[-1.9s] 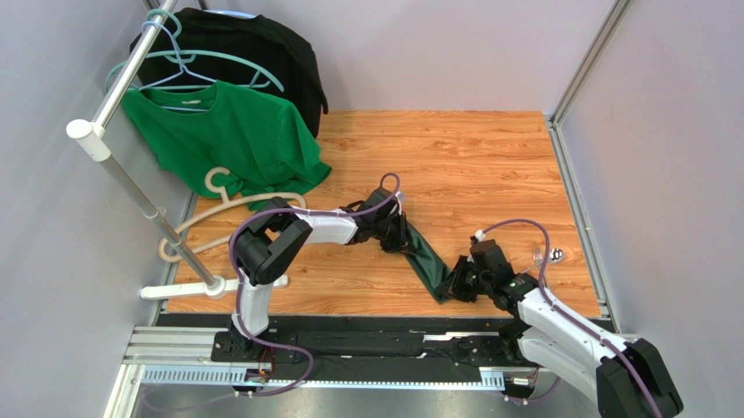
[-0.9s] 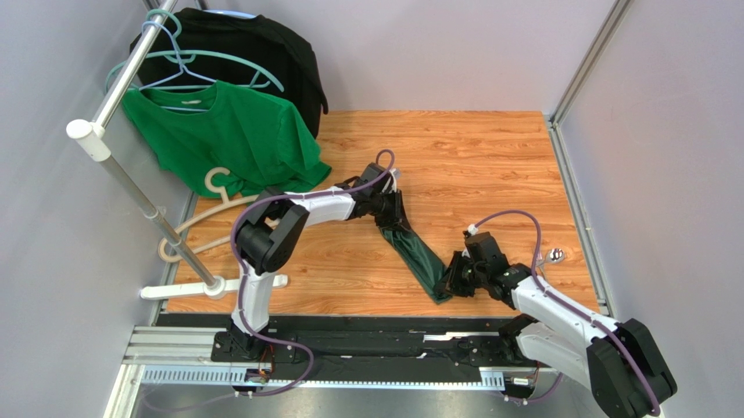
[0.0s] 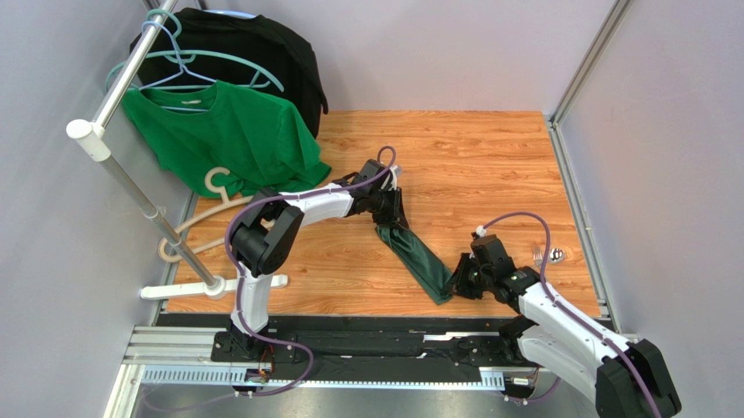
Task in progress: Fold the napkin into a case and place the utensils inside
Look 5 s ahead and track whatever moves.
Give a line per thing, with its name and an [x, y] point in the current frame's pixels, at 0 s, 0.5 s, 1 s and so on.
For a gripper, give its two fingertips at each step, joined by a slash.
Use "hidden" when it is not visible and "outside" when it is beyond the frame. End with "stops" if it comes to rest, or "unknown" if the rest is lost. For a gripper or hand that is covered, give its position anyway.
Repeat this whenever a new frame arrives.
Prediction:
dark green napkin: [417, 261] [418, 260] [419, 260] [419, 260] [419, 260] [389, 260] [364, 267] [364, 266] [371, 261] [373, 260] [375, 255]
robot's left gripper: [405, 228]/[408, 228] [391, 209]/[395, 208] [354, 213]/[357, 212] [355, 218]/[358, 217] [354, 220]/[357, 219] [347, 217]/[350, 216] [340, 223]/[344, 222] [342, 224]/[346, 223] [353, 238]/[357, 237] [366, 230]/[368, 229] [375, 218]/[379, 217]
robot's right gripper: [443, 290]/[444, 290] [432, 261]/[450, 264] [401, 265]/[423, 254] [402, 266]/[414, 256] [407, 262]/[410, 260] [384, 254]/[384, 254] [349, 255]/[349, 255] [364, 255]/[364, 255] [393, 244]/[405, 247] [378, 290]/[387, 289] [386, 283]/[395, 282]

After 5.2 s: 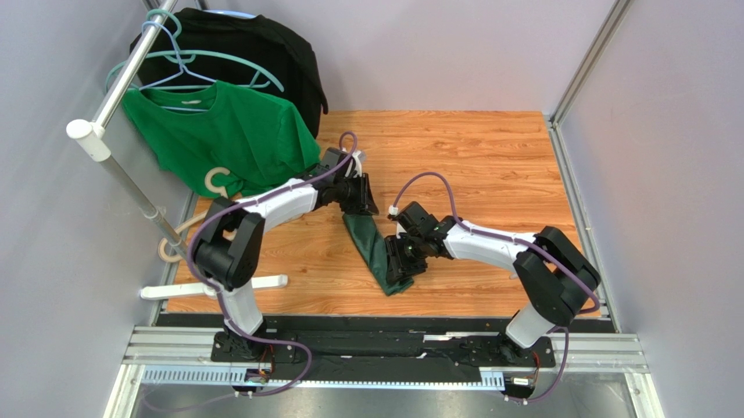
dark green napkin: [377, 252] [379, 251] [380, 250] [389, 243] [403, 238] [405, 236] [399, 232] [378, 212] [387, 209] stops
robot's left gripper: [373, 213]/[378, 213] [363, 225]/[364, 225] [366, 228]/[367, 228] [386, 218]/[387, 218] [414, 206]/[421, 206] [391, 213]/[393, 214] [366, 234]/[369, 234] [354, 236]/[360, 237] [371, 242]/[377, 244] [376, 242]/[382, 244] [384, 237]/[390, 238]
robot's right gripper: [388, 280]/[399, 278] [395, 273]/[405, 271] [397, 276]/[405, 276] [395, 275]/[402, 276] [407, 248]/[419, 251] [430, 249]/[432, 249] [396, 278]/[399, 279] [378, 240]/[391, 241] [529, 232]/[547, 253] [545, 245]/[562, 265] [549, 245]/[556, 253]

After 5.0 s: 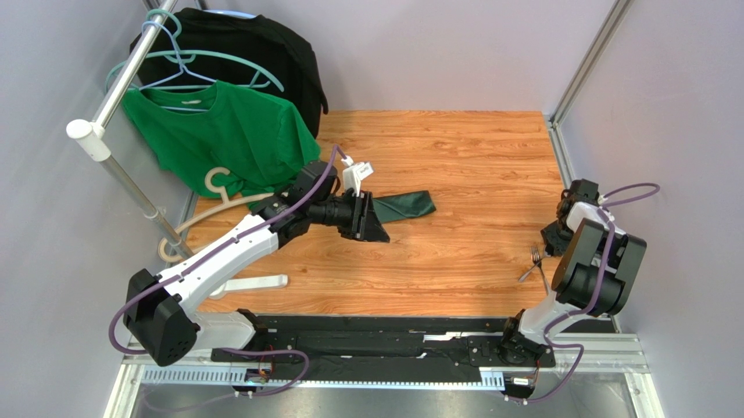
metal spoon: [541, 262] [504, 212] [424, 209] [404, 235] [403, 252] [405, 258] [407, 260] [406, 256] [392, 234] [368, 218] [366, 219]
robot's left gripper: [383, 238]/[389, 239] [396, 216]/[403, 214] [362, 204]/[369, 198] [360, 213]/[366, 207] [365, 228]/[371, 223] [367, 252]/[377, 248] [376, 261]/[385, 257] [387, 261]/[388, 261] [366, 231]/[366, 231] [342, 221]/[342, 221] [339, 220]/[339, 220]
robot's right gripper: [549, 245]/[556, 253] [500, 181]/[510, 185] [389, 201]/[396, 194] [373, 231]/[377, 222] [377, 225]/[377, 225] [416, 236]/[432, 233] [440, 222]/[457, 221] [434, 221]/[451, 221] [427, 195]/[427, 195] [426, 201]/[426, 201] [427, 203]/[427, 203]

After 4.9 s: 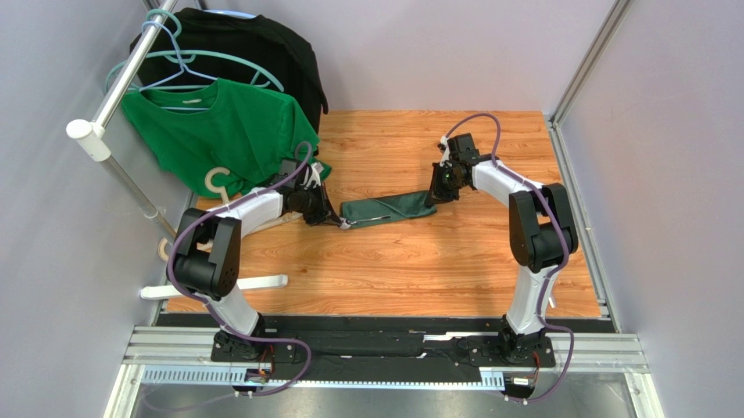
metal spoon: [366, 221] [366, 210] [374, 206] [389, 204] [380, 205] hidden hidden hidden [378, 206] hidden hidden
metal fork: [543, 275] [543, 275] [543, 275] [543, 275] [543, 275] [543, 275] [543, 275] [544, 275] [544, 275] [522, 240] [468, 218]
robot's left gripper: [339, 222]/[339, 222] [340, 212]/[340, 212] [348, 208]/[348, 208] [364, 202]/[364, 202] [343, 205]/[367, 197] [371, 215]/[396, 218] [388, 240]/[412, 247] [391, 237]/[415, 245] [402, 232]/[425, 240] [392, 228]/[414, 231] [400, 221]/[418, 220]
robot's right gripper: [427, 203]/[427, 203] [427, 204]/[427, 204] [427, 205]/[427, 205] [426, 205]/[426, 205] [430, 194]/[451, 198] [531, 256]/[552, 286] [548, 272]/[545, 300] [549, 278]/[542, 295] [546, 276]/[546, 276] [531, 244]/[531, 244] [459, 212]/[459, 212]

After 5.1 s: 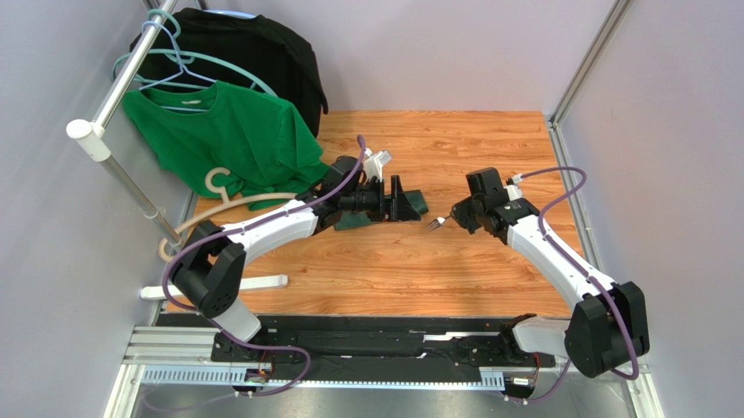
metal fork: [455, 215] [423, 211] [384, 203] [362, 216] [361, 223] [359, 218] [361, 217] [371, 214] [384, 210] stops
robot's left gripper: [403, 218]/[420, 218] [414, 225]/[419, 225] [372, 218]/[372, 218] [339, 227]/[339, 227] [333, 232]/[333, 232] [332, 229]/[332, 229] [336, 227]/[336, 227] [348, 222]/[348, 222] [358, 219]/[358, 219] [352, 222]/[361, 219] [358, 219]/[358, 219]
robot's right gripper: [453, 214]/[453, 214] [439, 210]/[439, 210] [406, 181]/[423, 190] [411, 201]/[411, 201] [417, 205]/[417, 205] [417, 205]/[417, 205] [416, 205]/[416, 205] [415, 204]/[415, 204] [415, 205]/[415, 205] [419, 195]/[419, 195] [430, 187]/[430, 187]

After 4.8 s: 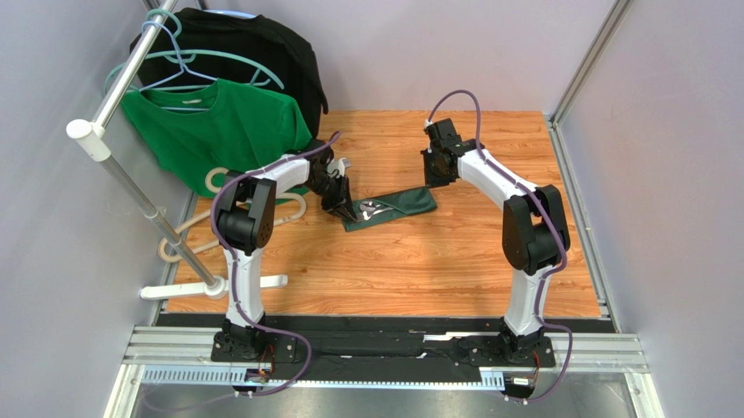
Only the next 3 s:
metal fork: [387, 209] [392, 206] [400, 203] stops
robot's left gripper: [356, 220]/[357, 220] [366, 215]/[366, 215] [369, 216]/[369, 216] [373, 216]/[373, 216] [375, 217]/[378, 215] [362, 215]/[372, 211] [383, 264]/[393, 262]
robot's right gripper: [430, 187]/[430, 187] [427, 192]/[427, 192] [429, 199]/[429, 199] [429, 205]/[429, 205] [429, 205]/[429, 205] [428, 204]/[428, 204] [435, 198]/[439, 198]

